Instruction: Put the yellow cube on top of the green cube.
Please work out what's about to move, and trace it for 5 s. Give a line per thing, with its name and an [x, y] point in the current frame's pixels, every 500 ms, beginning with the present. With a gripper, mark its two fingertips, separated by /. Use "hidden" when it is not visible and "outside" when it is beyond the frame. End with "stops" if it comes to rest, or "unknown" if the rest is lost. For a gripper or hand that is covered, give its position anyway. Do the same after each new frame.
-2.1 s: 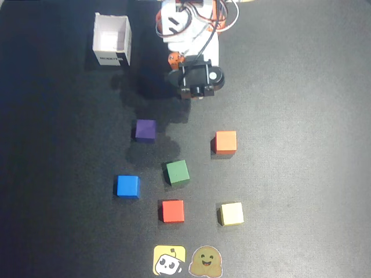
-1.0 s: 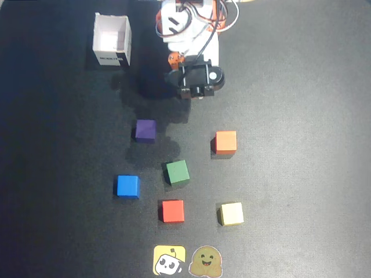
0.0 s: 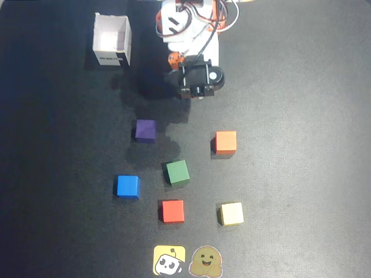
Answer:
gripper: [197, 94]/[196, 94] [197, 94]/[196, 94] [197, 94]/[196, 94] [197, 94]/[196, 94] [200, 95]/[192, 96] [208, 129]/[196, 129] [226, 178]/[213, 178] [240, 206]/[222, 207] [246, 211]/[223, 212] [244, 210]/[222, 210] [247, 206]/[226, 206]

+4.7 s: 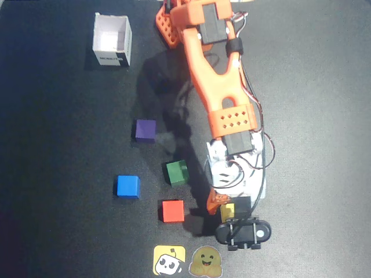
yellow cube: [232, 214] [234, 213] [237, 213] [234, 210] [216, 196] [185, 178] [180, 173] [179, 170] [177, 169] stops
gripper: [244, 209]/[222, 209] [247, 207]/[228, 206] [247, 207]/[233, 206] [247, 208]/[234, 207] [230, 192]/[216, 190] [194, 173]/[180, 172] [189, 165]/[176, 165] [188, 163]/[175, 162] [186, 162]/[173, 161] [187, 160]/[173, 160] [187, 161]/[168, 160]

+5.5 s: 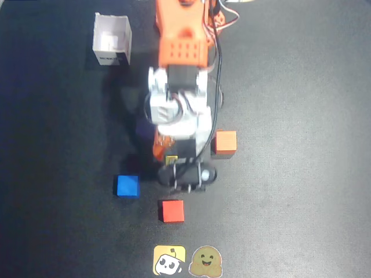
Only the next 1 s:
gripper: [189, 157]/[170, 156] [191, 118]/[191, 118] [192, 103]/[192, 103]

